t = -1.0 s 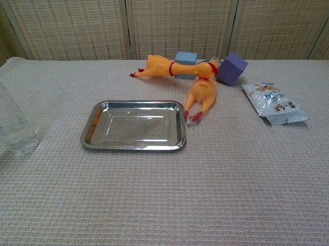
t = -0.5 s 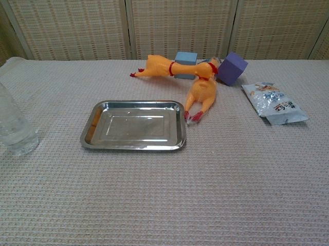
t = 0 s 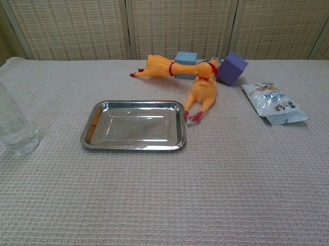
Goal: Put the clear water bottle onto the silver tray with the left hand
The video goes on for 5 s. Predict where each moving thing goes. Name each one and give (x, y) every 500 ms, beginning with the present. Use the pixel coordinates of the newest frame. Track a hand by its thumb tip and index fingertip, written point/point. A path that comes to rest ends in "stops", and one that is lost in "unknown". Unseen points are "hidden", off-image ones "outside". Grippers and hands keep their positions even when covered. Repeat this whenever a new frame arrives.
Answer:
clear water bottle: (8, 117) (8, 117) (8, 117) (9, 118) hidden (15, 106) (9, 78) (10, 70) (19, 66) (36, 75) (92, 87)
left robot hand: outside outside (10, 128)/(7, 91) (13, 128)/(21, 100) outside (14, 113)/(24, 91) (5, 80)/(11, 54) (9, 73)/(15, 43) (19, 69)/(28, 41) (47, 94)/(56, 70) (102, 105)/(109, 81)

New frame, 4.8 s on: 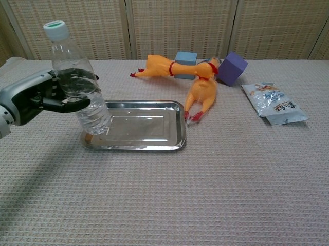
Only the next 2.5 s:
clear water bottle: (79, 82) (112, 94) (119, 93) (116, 94) (111, 95) (108, 95)
left robot hand: (90, 101)/(98, 77) (121, 111)/(125, 87) (127, 112)/(127, 79) (123, 116)/(124, 78) (100, 116)/(103, 78) (83, 116)/(88, 78)

